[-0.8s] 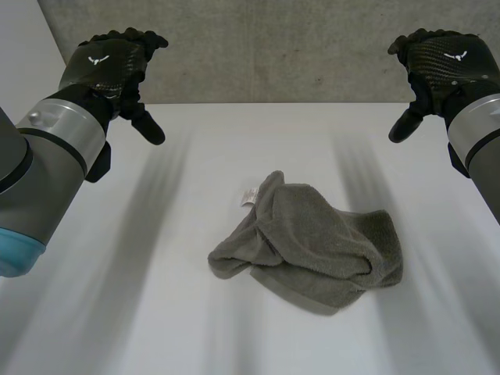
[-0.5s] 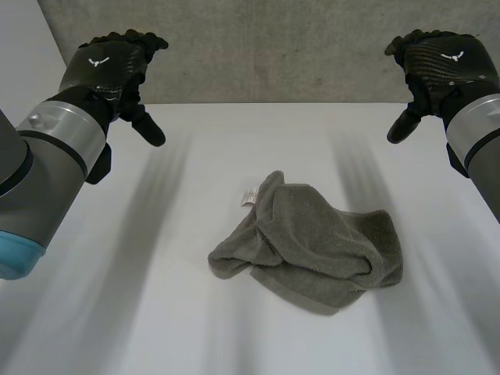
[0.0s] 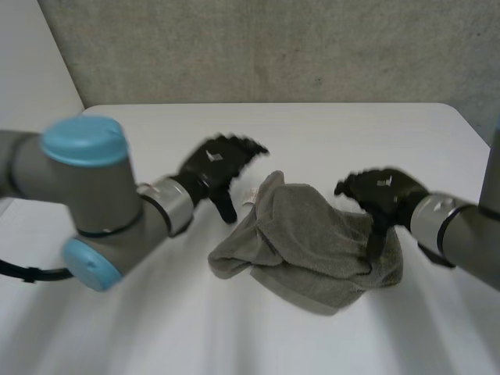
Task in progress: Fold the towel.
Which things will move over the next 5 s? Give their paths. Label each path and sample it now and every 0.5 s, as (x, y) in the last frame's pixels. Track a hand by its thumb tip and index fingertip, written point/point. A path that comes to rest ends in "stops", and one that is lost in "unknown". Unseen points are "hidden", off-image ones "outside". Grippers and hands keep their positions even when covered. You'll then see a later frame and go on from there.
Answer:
gray towel: (309, 243) (288, 157) (288, 168) (317, 269) (332, 279) (332, 279) (331, 278) (290, 220) (250, 171) (256, 209) (256, 209)
left hand: (231, 220)/(266, 152) (195, 142)/(215, 93) (179, 150)/(194, 105) (209, 231)/(233, 181) (251, 237)/(283, 199) (269, 248)/(303, 222) (258, 244)/(273, 228) (217, 228)/(232, 203) (175, 220)/(196, 177) (165, 253)/(196, 182) (171, 255)/(196, 204)
right hand: (373, 258)/(337, 191) (372, 163)/(349, 120) (384, 201)/(345, 165) (404, 313)/(343, 256) (409, 271)/(363, 201) (406, 280)/(366, 218) (392, 273)/(370, 243) (370, 230)/(352, 209) (351, 204)/(333, 184) (350, 258)/(330, 240) (352, 257)/(332, 239)

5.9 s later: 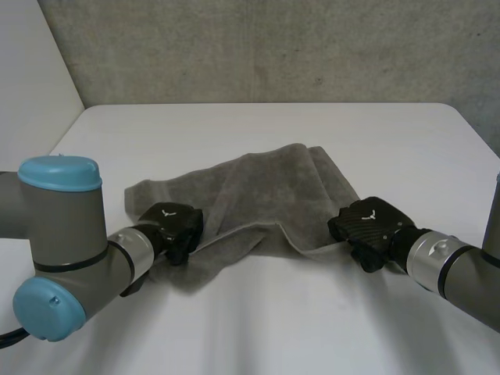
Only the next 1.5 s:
gray towel: (256, 209) (280, 177) (304, 144) (319, 125)
left hand: (183, 258)/(195, 245) (159, 192)/(173, 173) (135, 126)/(151, 101) (120, 86)/(137, 58)
right hand: (355, 254)/(336, 236) (388, 178)/(369, 158) (420, 103)/(402, 80) (439, 58)/(422, 33)

